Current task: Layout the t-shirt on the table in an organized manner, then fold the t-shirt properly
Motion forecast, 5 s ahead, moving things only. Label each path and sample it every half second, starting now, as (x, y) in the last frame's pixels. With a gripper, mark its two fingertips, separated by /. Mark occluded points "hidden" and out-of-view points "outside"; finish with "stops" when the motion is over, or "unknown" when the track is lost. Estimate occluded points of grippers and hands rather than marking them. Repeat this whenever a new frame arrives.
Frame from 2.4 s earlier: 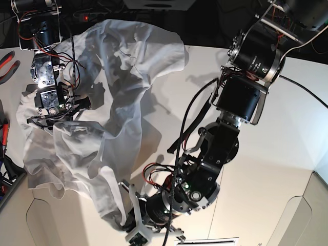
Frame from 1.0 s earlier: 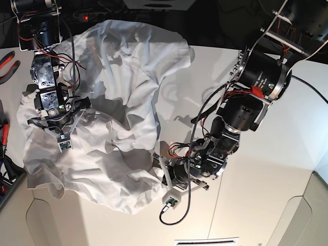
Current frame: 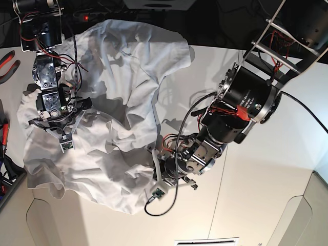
white t-shirt: (100, 118) (100, 118) (100, 118) (100, 118) (100, 118) (100, 118) (103, 117) (109, 116) (114, 115) stops
robot's left gripper: (157, 177)/(157, 177) (169, 190)/(169, 190) (181, 183)/(181, 183) (160, 169)/(159, 169) (156, 135)/(146, 126) (127, 134)/(118, 124) (159, 138)/(158, 138) (213, 130)/(212, 130) (245, 142)/(237, 140) (197, 124)/(185, 117) (192, 132)/(177, 124)

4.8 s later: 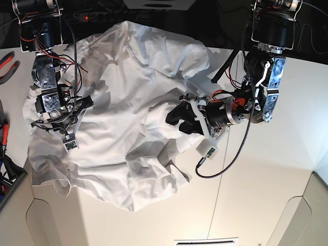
white t-shirt: (114, 114) (114, 114) (114, 114) (122, 116) (133, 117) (134, 116) (134, 115) (135, 115) (134, 113) (131, 104) (133, 101)
robot's left gripper: (185, 127)/(171, 119) (192, 131)/(177, 123) (179, 123)/(168, 117) (233, 147)/(232, 147) (278, 115)/(277, 115) (268, 89)/(267, 89) (288, 140)/(279, 137) (208, 155)/(203, 152) (177, 141)/(176, 141) (143, 78)/(143, 78) (159, 109)/(158, 109)

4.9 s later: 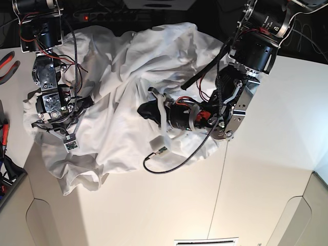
white t-shirt: (132, 99) (139, 105) (146, 111) (151, 118) (152, 119) (152, 119) (153, 124) (169, 129) (184, 132) (188, 133) (185, 133)
robot's left gripper: (146, 106)/(146, 106) (210, 113)/(209, 113) (242, 126)/(242, 126) (251, 131)/(250, 130) (241, 157)/(240, 157) (210, 144)/(209, 143) (221, 135)/(220, 135) (247, 146)/(247, 146) (269, 146)/(269, 145) (281, 173)/(274, 170) (304, 154)/(297, 152)
robot's right gripper: (80, 102)/(80, 102) (77, 104)/(77, 104) (67, 118)/(67, 118) (68, 151)/(68, 151) (53, 152)/(53, 152) (53, 105)/(53, 105) (61, 100)/(61, 100) (82, 140)/(82, 140) (83, 167)/(83, 167) (88, 180)/(88, 180) (106, 128)/(106, 128)

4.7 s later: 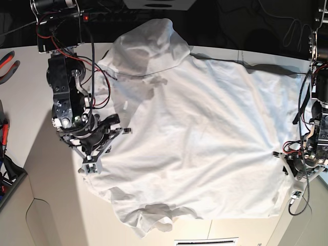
white t-shirt: (188, 133) (183, 133) (177, 132) (172, 130) (170, 131) stops
robot's left gripper: (293, 170)/(286, 168) (302, 145)/(295, 143) (300, 147)/(293, 145) (296, 148)/(289, 146) (292, 148)/(285, 146) (273, 146)/(265, 144) (272, 147)/(264, 145) (309, 137)/(304, 140) (314, 74)/(308, 81) (293, 71)/(286, 77) (281, 64)/(281, 65)
robot's right gripper: (107, 152)/(107, 152) (97, 132)/(97, 132) (80, 135)/(80, 135) (69, 165)/(63, 165) (33, 101)/(30, 100) (57, 76)/(53, 71) (87, 78)/(80, 73) (87, 71)/(86, 71) stops

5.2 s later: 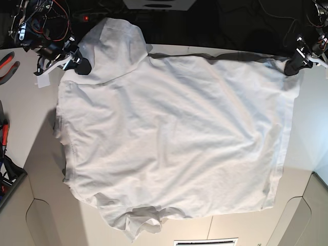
white t-shirt: (169, 129) (174, 121) (176, 118) (176, 133) (175, 142) stops
robot's left gripper: (288, 68)/(287, 68) (309, 66)/(308, 66) (317, 71)/(317, 71) (312, 111)/(311, 112) (298, 135)/(297, 135) (299, 129)/(298, 129) (302, 130)/(295, 132) (310, 133)/(303, 136) (306, 132)/(300, 135) (283, 101)/(280, 104) (269, 99)/(266, 101)
robot's right gripper: (85, 73)/(85, 73) (77, 62)/(77, 62) (80, 48)/(80, 48) (88, 109)/(88, 109) (103, 144)/(103, 144) (92, 142)/(91, 142) (97, 145)/(87, 143) (93, 143)/(82, 142) (97, 118)/(88, 119) (86, 72)/(76, 70) (97, 89)/(91, 83)

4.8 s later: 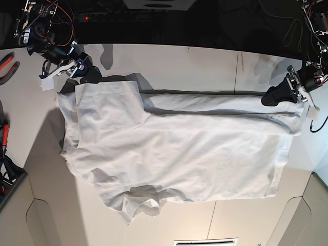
white t-shirt: (174, 145) (174, 145) (175, 146) (175, 146) (175, 146) (175, 146) (174, 147) (175, 145) (180, 129) (179, 114) (179, 114)
robot's left gripper: (268, 95)/(265, 98) (271, 106)/(267, 108) (271, 106)/(268, 108) (271, 106)/(268, 108) (271, 106)/(268, 108) (277, 112)/(276, 112) (266, 113)/(266, 113) (270, 111)/(270, 111) (274, 82)/(274, 82) (279, 75)/(278, 75) (301, 109)/(291, 107)
robot's right gripper: (95, 82)/(89, 77) (95, 91)/(95, 90) (131, 122)/(131, 122) (127, 185)/(127, 185) (129, 193)/(117, 193) (125, 155)/(124, 155) (83, 130)/(83, 130) (76, 113)/(75, 113) (80, 87)/(79, 87) (79, 79)/(79, 79) (75, 144)/(59, 146)

